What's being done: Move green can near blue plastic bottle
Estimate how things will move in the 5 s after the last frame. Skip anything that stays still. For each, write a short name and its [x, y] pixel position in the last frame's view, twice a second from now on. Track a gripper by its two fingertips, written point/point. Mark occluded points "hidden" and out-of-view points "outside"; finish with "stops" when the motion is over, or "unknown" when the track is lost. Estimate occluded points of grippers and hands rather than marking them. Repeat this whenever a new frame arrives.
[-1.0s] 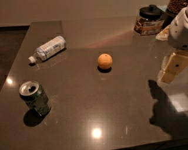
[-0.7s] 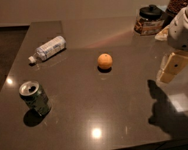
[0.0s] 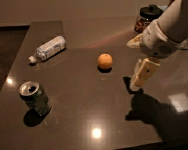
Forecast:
green soda can: [36, 98] [36, 98] [36, 98] [36, 98] [36, 98] [36, 98] [36, 98] [36, 98] [33, 96] [36, 88] [42, 76]
robot gripper: [127, 45]/[133, 88] [109, 47]/[114, 90] [91, 49]/[96, 92] [76, 52]/[81, 96] [64, 58]/[68, 104] [51, 63]/[53, 111] [41, 68]/[41, 115] [31, 72]/[31, 116] [21, 83]/[21, 108] [24, 75]/[23, 96] [32, 63]/[30, 81]

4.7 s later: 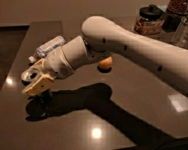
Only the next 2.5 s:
green soda can: [37, 86] [45, 71] [49, 59] [51, 52] [56, 50] [57, 50]
robot gripper: [25, 72]/[23, 92] [35, 58]/[33, 75] [41, 48]/[38, 62] [45, 41]/[42, 53] [50, 40]/[46, 51] [51, 40]/[47, 51]

